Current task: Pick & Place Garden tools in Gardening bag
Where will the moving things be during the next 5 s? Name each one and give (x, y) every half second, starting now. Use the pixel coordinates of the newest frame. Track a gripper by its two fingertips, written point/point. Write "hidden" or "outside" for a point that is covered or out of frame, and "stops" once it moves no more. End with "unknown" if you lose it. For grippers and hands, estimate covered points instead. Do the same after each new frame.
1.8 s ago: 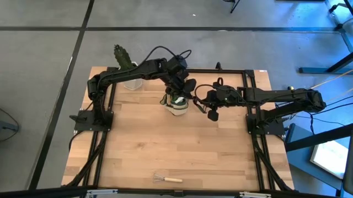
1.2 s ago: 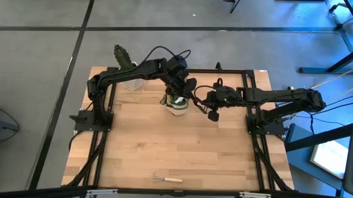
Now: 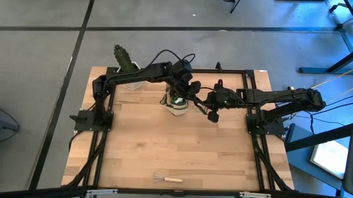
green pruning shears: (199, 107) (199, 107) (195, 102) (192, 99) (192, 95) (191, 91) (188, 91) (186, 99) (187, 112) (188, 123) (190, 123)
robot's left gripper: (194, 100)/(197, 100) (195, 102)/(196, 102) (190, 94)/(190, 94) (189, 88)/(190, 88) (179, 88)/(180, 88) (186, 87)/(187, 87) (183, 85)/(184, 85) (182, 98)/(183, 98) (189, 115)/(189, 115) (185, 119)/(185, 119) (186, 120)/(186, 121)
robot's right gripper: (202, 104)/(203, 103) (202, 105)/(203, 103) (201, 104)/(204, 96) (206, 106)/(210, 98) (206, 105)/(210, 98) (209, 101)/(212, 95) (238, 102)/(235, 97) (239, 106)/(233, 104) (227, 122)/(222, 120) (209, 114)/(209, 110) (199, 124)/(198, 119)

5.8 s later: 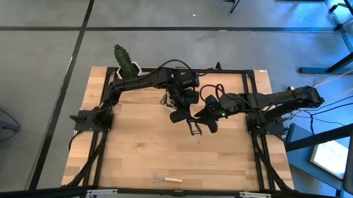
green pruning shears: (193, 124) (195, 123) (196, 122) (196, 122) (197, 114) (199, 103) (200, 90) (200, 88) (197, 88) (192, 88) (188, 90)
robot's left gripper: (190, 119)/(190, 119) (193, 117)/(193, 117) (193, 117)/(193, 118) (194, 115)/(193, 116) (195, 105)/(194, 109) (188, 74)/(192, 79) (173, 76)/(177, 80) (169, 83)/(171, 86) (169, 91)/(171, 94) stops
robot's right gripper: (194, 121)/(194, 117) (194, 122)/(195, 117) (194, 121)/(195, 119) (194, 118)/(194, 117) (194, 116)/(194, 115) (207, 89)/(207, 89) (200, 88)/(201, 88) (204, 86)/(205, 86) (198, 84)/(198, 84) (190, 88)/(191, 88) (190, 89)/(191, 89)

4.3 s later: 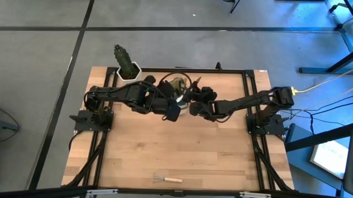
green pruning shears: (194, 87) (189, 90) (188, 91) (187, 95) (187, 97) stops
robot's left gripper: (169, 92)/(171, 95) (169, 92)/(171, 95) (169, 91)/(171, 95) (169, 90)/(171, 93) (168, 89)/(171, 92) (168, 89)/(171, 93) (168, 90)/(171, 93) (165, 90)/(168, 94) (159, 110)/(161, 113) (163, 134)/(165, 138) (159, 146)/(161, 150)
robot's right gripper: (194, 86)/(195, 86) (190, 89)/(190, 88) (189, 89)/(190, 89) (187, 92)/(188, 91) (187, 94)/(188, 94) (183, 96)/(189, 95) (187, 90)/(195, 89) (189, 96)/(195, 92) (200, 152)/(200, 145) (194, 173)/(193, 165) (184, 180)/(186, 171)

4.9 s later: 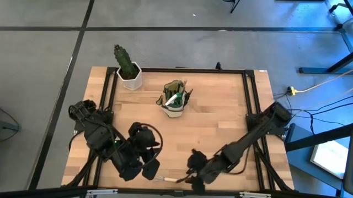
small wooden-handled rake: (168, 179) (168, 179) (168, 179) (168, 179) (169, 175) (169, 171) (169, 167) (167, 158) (166, 160) (173, 138) (184, 97)
robot's left gripper: (160, 145)/(161, 149) (158, 146)/(160, 150) (158, 146)/(160, 150) (158, 147)/(160, 151) (157, 148)/(159, 152) (157, 148)/(159, 152) (162, 139)/(165, 143) (154, 140)/(156, 143) (145, 142)/(147, 146) (145, 142)/(147, 145) (151, 127)/(153, 129)
robot's right gripper: (186, 182)/(187, 173) (176, 181)/(177, 172) (174, 181)/(175, 173) (173, 183)/(174, 175) (174, 182)/(175, 173) (174, 177)/(175, 173) (171, 168)/(171, 166) (172, 162)/(173, 159) (178, 164)/(179, 162) (176, 159)/(176, 157) (187, 111)/(189, 110)

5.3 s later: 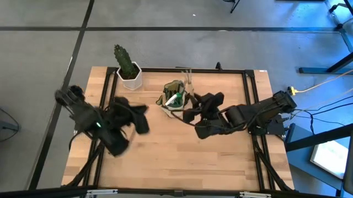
small wooden-handled rake: (190, 85) (190, 81) (186, 84) (182, 86) (182, 86) (182, 86) (181, 86) (176, 89) (170, 95) (169, 101) (173, 105)
robot's left gripper: (148, 108)/(151, 110) (148, 97)/(149, 98) (169, 86)/(169, 87) (183, 81)/(183, 83) (184, 80)/(184, 82) (184, 81)/(184, 81) (184, 84)/(184, 84) (176, 79)/(176, 79) (172, 88)/(172, 89) (172, 92)/(172, 93) (175, 107)/(175, 107)
robot's right gripper: (190, 96)/(193, 95) (191, 91)/(194, 89) (188, 93)/(190, 92) (186, 93)/(188, 91) (186, 93)/(188, 91) (187, 93)/(189, 91) (182, 100)/(188, 94) (178, 116)/(184, 109) (178, 125)/(180, 117) (189, 123)/(189, 118) (203, 116)/(203, 112)

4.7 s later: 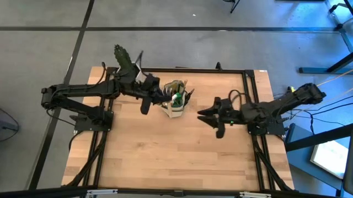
small wooden-handled rake: (169, 104) (176, 105) (180, 100) (180, 99) (181, 99) (181, 100) (180, 102) (179, 103) stops
robot's left gripper: (172, 98)/(172, 98) (179, 108)/(179, 108) (187, 104)/(187, 105) (184, 103)/(184, 104) (186, 99)/(186, 99) (187, 103)/(187, 103) (186, 104)/(186, 104) (185, 105)/(185, 106) (185, 108)/(185, 108) stops
robot's right gripper: (197, 119)/(197, 114) (203, 114)/(203, 110) (203, 117)/(202, 113) (203, 117)/(202, 113) (203, 117)/(202, 113) (202, 115)/(202, 111) (202, 116)/(202, 112) (202, 115)/(202, 111) (196, 112)/(197, 109) (190, 110)/(192, 107) (186, 104)/(187, 103)

